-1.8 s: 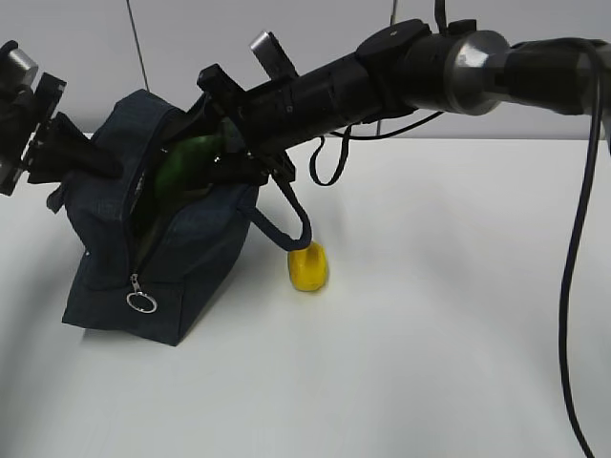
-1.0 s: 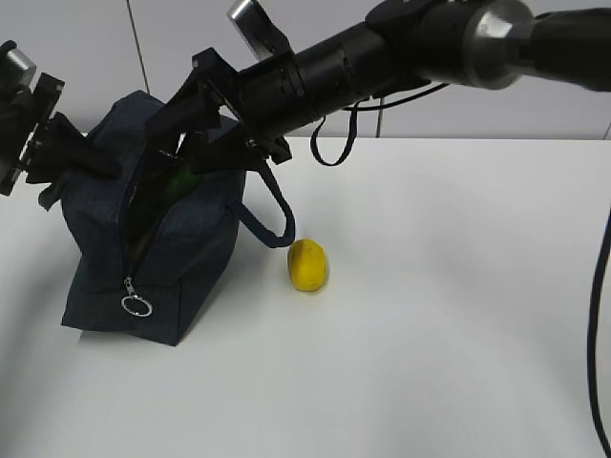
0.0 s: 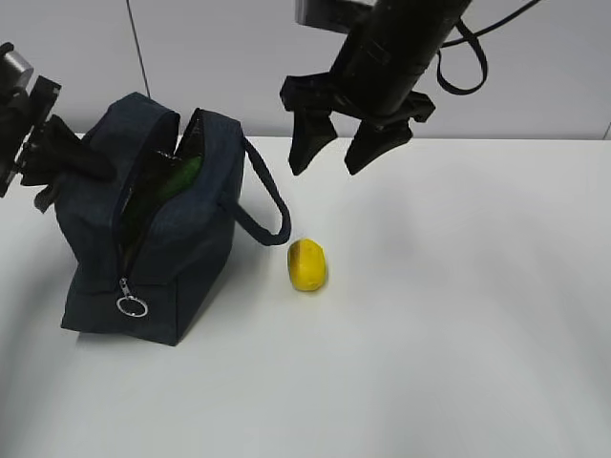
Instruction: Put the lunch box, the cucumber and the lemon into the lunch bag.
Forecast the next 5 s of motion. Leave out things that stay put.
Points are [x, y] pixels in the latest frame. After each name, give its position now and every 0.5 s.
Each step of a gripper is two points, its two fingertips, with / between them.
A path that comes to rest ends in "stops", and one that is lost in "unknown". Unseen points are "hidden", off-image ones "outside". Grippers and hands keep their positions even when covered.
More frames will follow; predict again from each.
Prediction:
navy lunch bag: [149, 219] [139, 222] [128, 224] stops
green cucumber: [161, 192] [151, 187] [141, 183] [136, 181] [136, 181] [136, 181] [136, 181] [136, 181] hidden hidden hidden
yellow lemon: [307, 265] [307, 265] [307, 265] [307, 265] [307, 265] [310, 262] [316, 256] [319, 248] [245, 171] [172, 94] [149, 129]
robot's left gripper: [107, 179]/[109, 176] [73, 191]/[75, 189] [70, 196]/[72, 193] [70, 196]/[72, 194] [70, 196]/[72, 194] [69, 196]/[71, 194] [69, 196]/[71, 194] [69, 195]/[71, 193] [67, 198]/[69, 196] [71, 192]/[73, 190] [77, 191]/[79, 188]
robot's right gripper: [297, 169]/[344, 169] [305, 211]/[352, 211] [293, 241]/[337, 243] [285, 255]/[327, 258] [281, 250]/[323, 254] [277, 265]/[318, 270] [287, 272]/[316, 276] [302, 254]/[331, 253] [266, 185]/[297, 192] [143, 65]/[174, 89] [135, 113]/[162, 134]

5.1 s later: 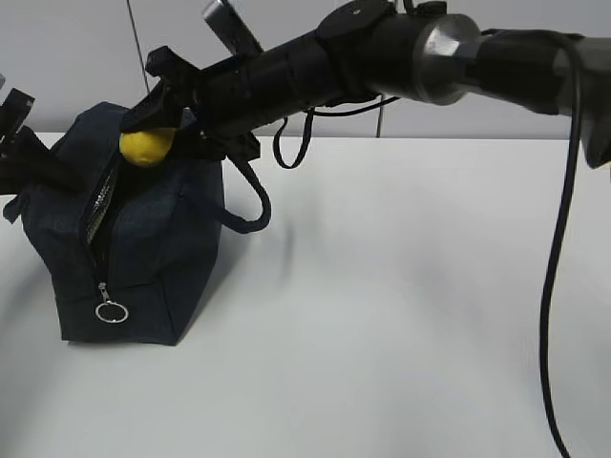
navy lunch bag: [127, 225] [127, 225] [127, 225] [128, 225] [129, 225] [131, 224] [134, 224] [137, 225] [140, 225] [177, 210] [223, 192]
pale green lunch box: hidden hidden hidden hidden hidden hidden hidden hidden [160, 240] [195, 226] [239, 208]
robot's left gripper: [77, 191]/[79, 188] [78, 191]/[80, 188] [78, 191]/[80, 188] [78, 191]/[80, 188] [78, 191]/[80, 188] [86, 192]/[88, 189] [89, 192]/[91, 190] [89, 192]/[91, 190] [100, 194]/[102, 191] [146, 180]/[148, 177] [193, 150]/[194, 148]
robot's right gripper: [128, 125]/[156, 146] [123, 128]/[155, 150] [114, 125]/[159, 155] [115, 111]/[154, 147] [178, 133]/[227, 147] [189, 144]/[241, 153] [177, 168]/[226, 178] [179, 187]/[225, 196] [202, 201]/[202, 201] [234, 176]/[234, 176] [262, 150]/[262, 150]

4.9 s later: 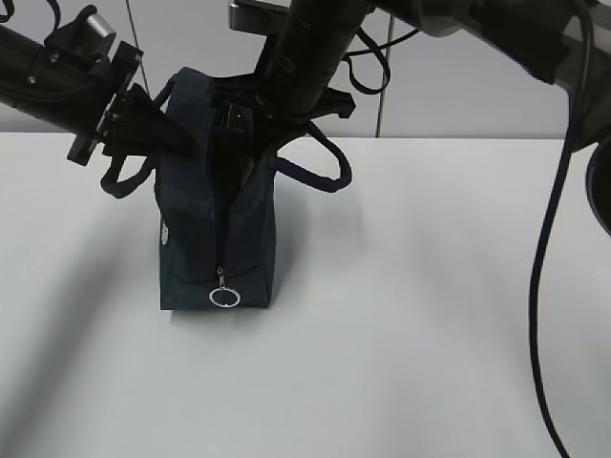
navy lunch bag: [217, 193] [254, 188] [287, 192] [292, 197] [303, 200] [311, 201] stops
pale green lunch box: [233, 210] [271, 202] [303, 204] [308, 212] [318, 214] stops
robot's left gripper: [190, 151]/[191, 150] [216, 150]/[217, 149] [248, 155]/[249, 154] [250, 153]/[251, 152] [270, 160]/[271, 158] [268, 171]/[277, 155] [247, 160]/[258, 134] [228, 115]/[241, 80] [145, 125]/[170, 107] [87, 82]/[116, 66] [82, 73]/[112, 55]
robot's right gripper: [256, 154]/[256, 154] [305, 150]/[305, 150] [332, 132]/[332, 132] [346, 157]/[346, 157] [358, 150]/[358, 150] [361, 144]/[372, 142] [351, 131]/[390, 124] [351, 59]/[394, 55] outside [472, 60]/[502, 46] [462, 274]/[482, 240]

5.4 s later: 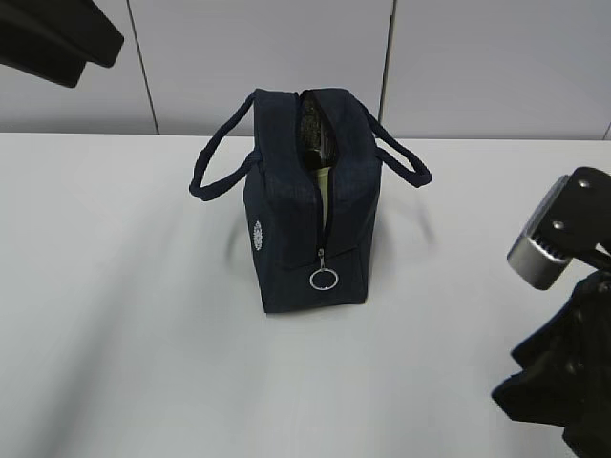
robot's left gripper: [82, 73]/[112, 55] [82, 73]/[112, 55] [82, 73]/[112, 55] [82, 73]/[112, 55] [73, 78]/[104, 63] stops
robot's right gripper: [501, 405]/[516, 369] [569, 301]/[600, 278] [529, 298]/[560, 274] [443, 307]/[467, 278] [380, 314]/[402, 288] [341, 316]/[363, 291] [327, 300]/[349, 279] [315, 289]/[336, 270] [311, 284]/[332, 265] [312, 298]/[333, 279] [313, 289]/[325, 278]

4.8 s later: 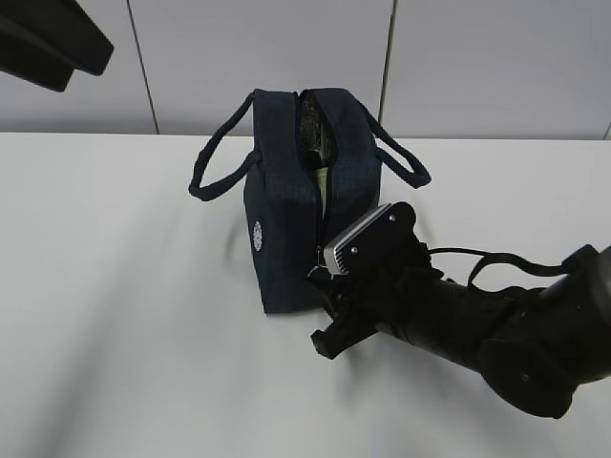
robot's right gripper: [309, 287]/[329, 269] [312, 290]/[322, 280] [305, 293]/[315, 282] [319, 280]/[331, 270] [305, 306]/[324, 285] [301, 301]/[321, 280] [298, 295]/[319, 276] [292, 293]/[311, 277] [286, 285]/[304, 270] [290, 276]/[309, 263] [302, 269]/[309, 265]

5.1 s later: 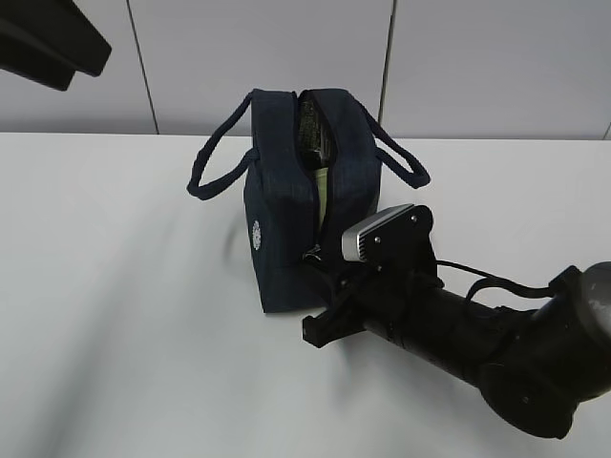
navy lunch bag: [312, 200] [315, 199] [315, 199] [317, 196] [313, 194] [308, 189] [303, 182] stops
robot's left gripper: [74, 77]/[100, 65] [76, 76]/[99, 65] [76, 76]/[99, 65] [76, 76]/[99, 65] [71, 79]/[94, 69] [71, 87]/[94, 78] [104, 211]/[132, 212] [178, 201]/[207, 207] [234, 205]/[271, 217] [246, 203]/[282, 213] [265, 207]/[265, 207]
robot's right gripper: [303, 268]/[308, 265] [326, 280]/[326, 280] [327, 264]/[327, 264] [330, 234]/[330, 234] [323, 205]/[323, 205] [312, 160]/[312, 160] [297, 115]/[297, 115] [297, 101]/[297, 101] [301, 104]/[301, 104] stops

